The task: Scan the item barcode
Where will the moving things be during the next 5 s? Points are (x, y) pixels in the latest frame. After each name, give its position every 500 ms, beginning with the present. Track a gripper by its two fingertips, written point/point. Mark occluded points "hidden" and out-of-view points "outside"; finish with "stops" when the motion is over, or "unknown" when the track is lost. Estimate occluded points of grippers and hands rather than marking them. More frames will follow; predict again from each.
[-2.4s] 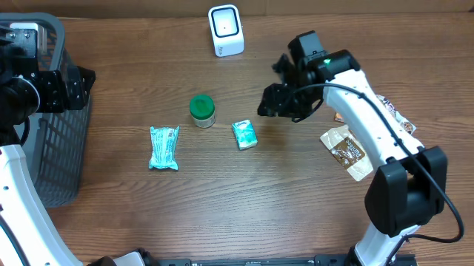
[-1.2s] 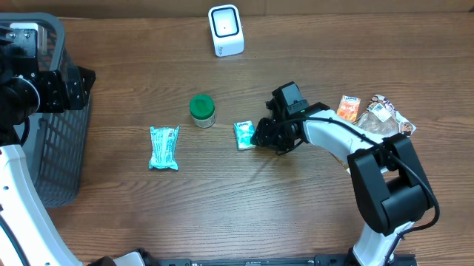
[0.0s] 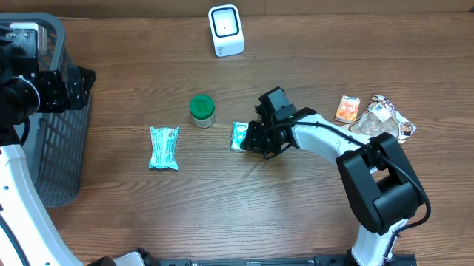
small teal tissue pack: (240, 137) (242, 120) (236, 106) (230, 92) hidden hidden hidden (225, 17) (227, 18) (229, 19) (277, 36)
robot's right gripper: (246, 146)/(246, 146) (245, 111)/(246, 111) (246, 95)/(246, 95) (238, 102)/(238, 102) (251, 136)/(251, 137) (258, 17)/(258, 17) (233, 13)/(234, 13) (241, 24)/(241, 24) (240, 24)/(240, 24) (242, 30)/(243, 30) (288, 58)/(288, 58)

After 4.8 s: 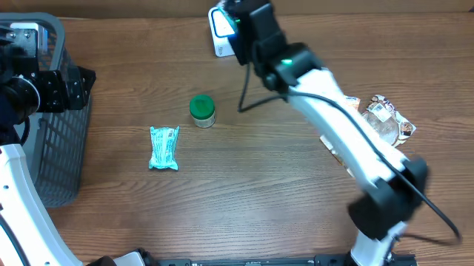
small teal tissue pack: (230, 19) (330, 56) (364, 89) (354, 110) (350, 118) (353, 116) stops
robot's right gripper: (251, 31)/(251, 31) (338, 76)/(338, 76) (361, 106)/(362, 106) (346, 119)/(361, 131) (307, 90)/(341, 99) (208, 96)/(242, 84) (193, 112)/(219, 93) (196, 122)/(217, 104) (200, 114)/(218, 103) (229, 119)/(250, 119) (243, 113)/(260, 125)

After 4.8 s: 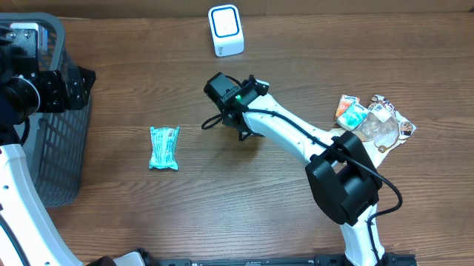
robot's right gripper: (240, 116)/(260, 122) (248, 110)/(261, 127) (238, 107)/(261, 127) (232, 111)/(267, 108) (245, 103)/(274, 89) (237, 112)/(262, 100) (241, 111)/(263, 101) (239, 111)/(262, 101) (241, 112)/(264, 106) (240, 113)/(261, 111) (237, 118)/(262, 114)

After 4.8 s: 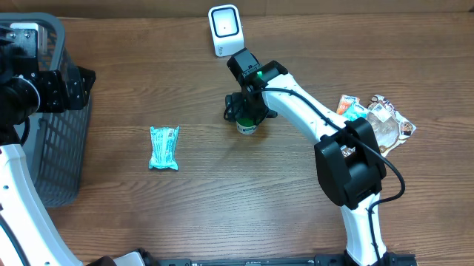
green-lidded jar: (247, 119) (248, 118) (249, 120) (250, 120) (249, 120) (247, 116) (245, 107) (246, 77) (241, 74) (231, 87) hidden
robot's right gripper: (234, 115)/(262, 112) (239, 117)/(261, 115) (239, 117)/(264, 116) (240, 114)/(265, 112) (239, 119)/(264, 115) (243, 123)/(264, 119) (233, 98)/(254, 100) (245, 62)/(255, 75) (243, 61)/(251, 75) (215, 93)/(234, 96) (212, 40)/(235, 34)

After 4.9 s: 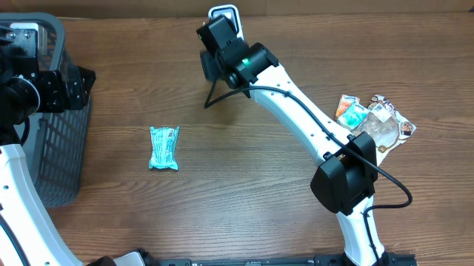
green-lidded jar: hidden hidden (227, 6) (225, 6) hidden hidden (301, 115) (319, 115) (332, 121) stops
robot's right gripper: (213, 59)/(235, 53) (221, 5)/outside (223, 14)/(242, 5) (222, 18)/(241, 7) (227, 30)/(248, 20) (264, 85)/(288, 82) (293, 110)/(315, 112) (315, 110)/(335, 115) (323, 119)/(353, 128) (274, 77)/(305, 84) (190, 126)/(214, 124)

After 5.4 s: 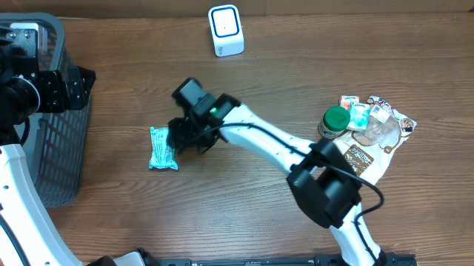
long teal wrapped packet: (164, 148) (178, 148) (192, 148) (207, 148) (207, 148) (206, 147) (205, 145) (204, 144) (202, 143) (200, 143) (218, 138)
robot's right gripper: (169, 144)/(188, 142) (169, 159)/(182, 159) (192, 167)/(198, 166) (232, 142)/(244, 131) (197, 141)/(201, 139) (193, 166)/(204, 162) (209, 155)/(220, 151) (229, 108)/(254, 107) (217, 134)/(235, 134) (213, 141)/(218, 141) (231, 133)/(233, 134)

